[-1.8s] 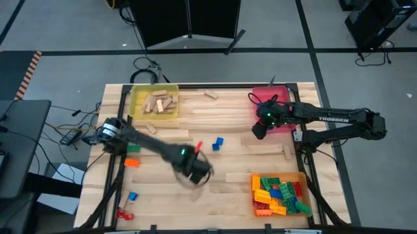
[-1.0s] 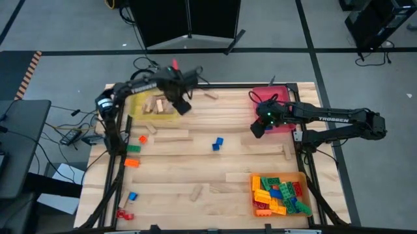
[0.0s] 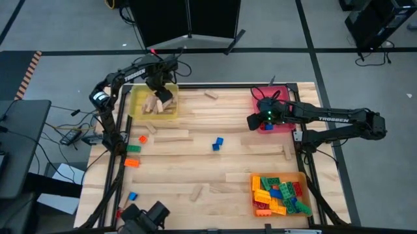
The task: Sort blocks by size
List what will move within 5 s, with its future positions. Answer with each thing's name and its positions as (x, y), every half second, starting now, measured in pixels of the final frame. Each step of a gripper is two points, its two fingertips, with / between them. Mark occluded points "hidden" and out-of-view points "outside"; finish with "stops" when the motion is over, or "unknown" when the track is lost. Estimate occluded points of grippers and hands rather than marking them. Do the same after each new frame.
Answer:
robot's left gripper: (153, 91)/(157, 96) (173, 85)/(181, 92) (201, 81)/(205, 91) (212, 87)/(210, 97) (213, 90)/(210, 99) (207, 96)/(206, 101) (202, 98)/(203, 102) (188, 88)/(190, 91) (165, 87)/(168, 90) (157, 105)/(160, 108) (158, 101)/(163, 107)

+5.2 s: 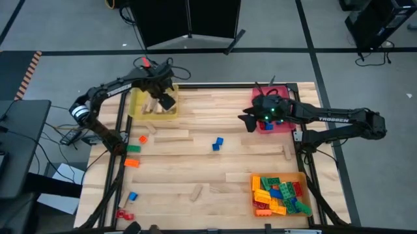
small blue brick: (220, 141) (220, 141) (220, 141) hidden hidden hidden hidden hidden hidden hidden (271, 117)
small blue brick: (216, 147) (216, 147) (216, 147) (216, 147) (211, 147) (206, 148) stops
robot's left gripper: (160, 97)/(165, 102) (165, 106)/(171, 111) (167, 133)/(173, 136) (169, 135)/(175, 139) (170, 134)/(175, 139) (170, 134)/(175, 138) (174, 133)/(178, 137) stops
robot's right gripper: (239, 117)/(244, 112) (229, 125)/(231, 115) (228, 137)/(228, 128) (223, 146)/(222, 137) (219, 147)/(219, 140) (230, 130)/(232, 125) (266, 114)/(271, 113) (268, 121)/(280, 119) (262, 127)/(273, 122) (278, 146)/(285, 134) (286, 154)/(289, 141)

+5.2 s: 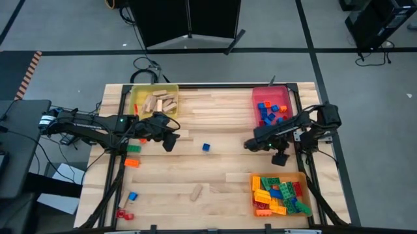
robot's right gripper: (289, 156)/(292, 143) (291, 157)/(293, 146) (284, 161)/(287, 151) (292, 162)/(294, 154) (260, 160)/(260, 153) (227, 152)/(229, 146) (212, 148)/(217, 139) (211, 152)/(217, 146) (214, 143)/(215, 142) (213, 148)/(217, 143) (214, 149)/(220, 142)

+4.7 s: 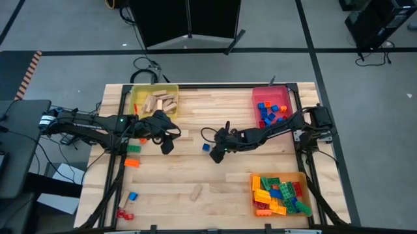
wooden block: hidden hidden hidden (218, 136) (226, 111) (227, 108) (219, 102) (212, 97) hidden hidden (152, 104)
robot's left gripper: (178, 128)/(181, 135) (178, 128)/(181, 135) (178, 128)/(181, 135) (186, 123)/(189, 131) (200, 106)/(203, 110) (222, 102)/(225, 103) (227, 104)/(230, 105) (219, 96)/(220, 97) (169, 90)/(171, 90) (158, 100)/(163, 100) (156, 90)/(164, 92)
robot's right gripper: (213, 149)/(219, 143) (213, 153)/(219, 146) (216, 152)/(219, 149) (216, 141)/(218, 137) (223, 114)/(225, 109) (224, 109)/(226, 104) (225, 108)/(227, 103) (227, 114)/(232, 104) (230, 116)/(237, 107) (229, 111)/(237, 105) (214, 111)/(222, 104)

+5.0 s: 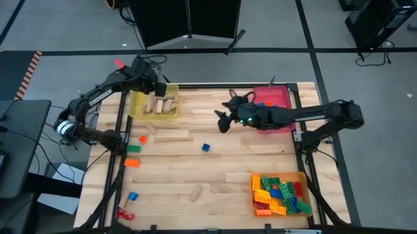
robot's left gripper: (156, 91)/(164, 92) (152, 98)/(158, 103) (167, 122)/(169, 130) (167, 136)/(166, 145) (163, 145)/(160, 155) (161, 150)/(158, 160) (162, 148)/(159, 158) (162, 145)/(161, 155) (162, 145)/(161, 155) (163, 145)/(161, 155) (166, 132)/(166, 141)
robot's right gripper: (216, 110)/(224, 103) (200, 131)/(204, 121) (197, 145)/(196, 134) (208, 174)/(203, 164) (197, 199)/(194, 189) (198, 198)/(194, 189) (198, 197)/(195, 189) (203, 198)/(198, 188) (208, 198)/(204, 192) (202, 181)/(202, 178) (199, 141)/(200, 138)

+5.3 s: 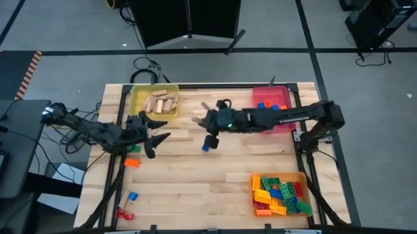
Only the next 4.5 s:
wooden block: (197, 121) (195, 105) (196, 103) (195, 101) (195, 101) hidden hidden (145, 107) hidden hidden
robot's left gripper: (168, 124)/(171, 134) (177, 105)/(182, 113) (194, 98)/(197, 106) (206, 96)/(207, 100) (205, 96)/(206, 98) (165, 80)/(167, 80) (148, 93)/(151, 94) (146, 93)/(152, 94) (142, 90)/(149, 91) (138, 122)/(145, 126)
robot's right gripper: (200, 124)/(201, 121) (195, 110)/(195, 107) (196, 106)/(196, 103) (196, 107)/(196, 104) (197, 106)/(199, 101) (199, 106)/(202, 99) (200, 99)/(204, 94) (198, 103)/(203, 97) (191, 115)/(195, 107) (190, 118)/(193, 109)

